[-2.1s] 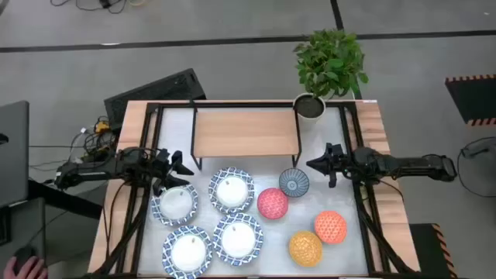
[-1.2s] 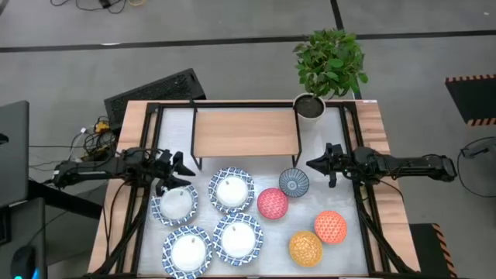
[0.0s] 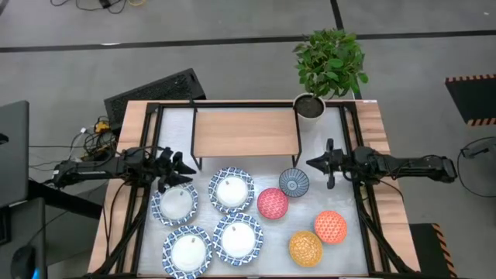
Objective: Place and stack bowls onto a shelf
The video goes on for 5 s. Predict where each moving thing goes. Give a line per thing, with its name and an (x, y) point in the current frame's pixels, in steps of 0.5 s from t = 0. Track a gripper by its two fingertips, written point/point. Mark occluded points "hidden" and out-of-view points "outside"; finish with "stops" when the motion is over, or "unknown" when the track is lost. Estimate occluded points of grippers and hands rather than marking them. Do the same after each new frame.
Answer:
blue and white patterned dish: (174, 202) (174, 202) (174, 202) (174, 202) (174, 202) (174, 202) (174, 202) (175, 202) (178, 201) (202, 181) (236, 151)
robot's left gripper: (196, 173)/(193, 180) (186, 144)/(180, 145) (183, 127)/(177, 131) (184, 187)/(184, 196) (167, 182)/(168, 194) (171, 183)/(174, 195) (173, 179)/(176, 192) (173, 183)/(176, 190) (174, 186)/(174, 186) (185, 188)/(185, 188) (218, 131)/(218, 131)

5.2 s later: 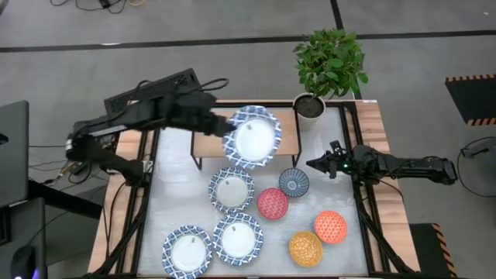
blue and white patterned dish: (252, 137) (267, 130) stops
robot's left gripper: (237, 127)/(237, 127) (255, 119)/(255, 119) (254, 116)/(254, 116) (252, 117)/(254, 118) (249, 114)/(256, 117) (234, 111)/(241, 117) (207, 159)/(211, 170) (201, 183)/(203, 194) (201, 189)/(210, 192) (204, 192)/(213, 191) (213, 194)/(221, 194)

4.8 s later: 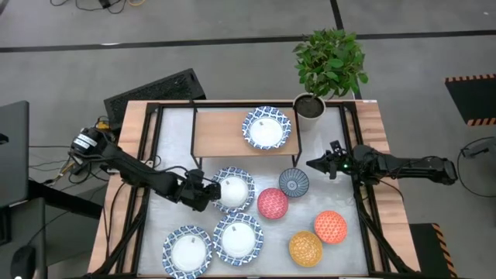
blue and white patterned dish: (232, 190) (236, 189) (236, 191) (242, 197) (248, 177) (253, 118) (263, 117) (265, 119) (268, 122) (267, 125) (267, 126)
robot's left gripper: (211, 192)/(220, 192) (218, 195)/(222, 195) (221, 195)/(221, 195) (223, 198)/(223, 198) (239, 180)/(239, 180) (234, 120)/(234, 120) (246, 114)/(246, 114) (249, 117)/(249, 117) (251, 118)/(251, 118) (249, 116)/(254, 117) (242, 113)/(249, 116)

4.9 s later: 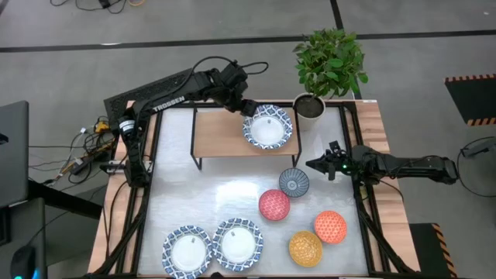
blue and white patterned dish: (188, 252) (188, 252) (188, 252) (188, 252) (188, 252) (187, 253) (187, 254) (202, 209) (228, 149) (250, 132) (266, 116)
robot's left gripper: (245, 110)/(252, 112) (208, 143)/(213, 150) (193, 197)/(194, 208) (192, 220)/(192, 230) (191, 226)/(190, 235) (192, 231)/(192, 232) (185, 236)/(185, 236) (191, 201)/(191, 201) (211, 135)/(211, 135) (238, 122)/(238, 122) (241, 110)/(241, 110)

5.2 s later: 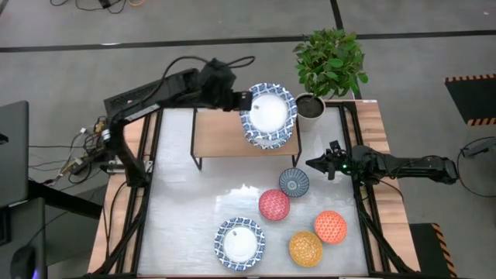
blue and white patterned dish: (268, 112) (268, 120) (268, 123) stops
blue and white patterned dish: (239, 243) (239, 243) (239, 243) (239, 243) (239, 243) (239, 243) (239, 243) (239, 243) (239, 243) (236, 242) (238, 214)
robot's left gripper: (248, 104)/(248, 104) (252, 112)/(252, 112) (252, 112)/(252, 112) (251, 110)/(255, 111) (244, 108)/(251, 111) (226, 157)/(230, 165) (222, 190)/(226, 200) (228, 212)/(231, 223) (229, 220)/(232, 231) (227, 228)/(227, 228) (225, 208)/(225, 208)

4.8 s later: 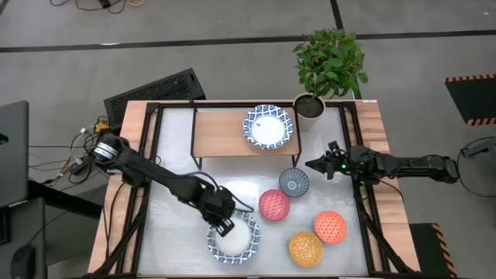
blue and white patterned dish: (233, 237) (246, 180) (253, 123) (255, 100) (261, 110) (267, 119) (268, 123) (269, 126) stops
robot's left gripper: (222, 222)/(222, 222) (229, 177)/(229, 177) (237, 126)/(237, 126) (243, 103)/(243, 103) (250, 109)/(250, 109) (251, 115)/(251, 115) (252, 115)/(253, 116) (251, 112)/(256, 116) (246, 107)/(253, 111) (241, 119)/(246, 127) (218, 154)/(222, 165)
robot's right gripper: (306, 164)/(306, 164) (306, 164)/(306, 164) (306, 164)/(306, 164) (306, 164)/(306, 163) (306, 164)/(306, 163) (306, 164)/(306, 163) (306, 164)/(306, 163) (306, 164)/(306, 163) (306, 164)/(306, 163) (306, 164)/(306, 163) (305, 176)/(305, 175)

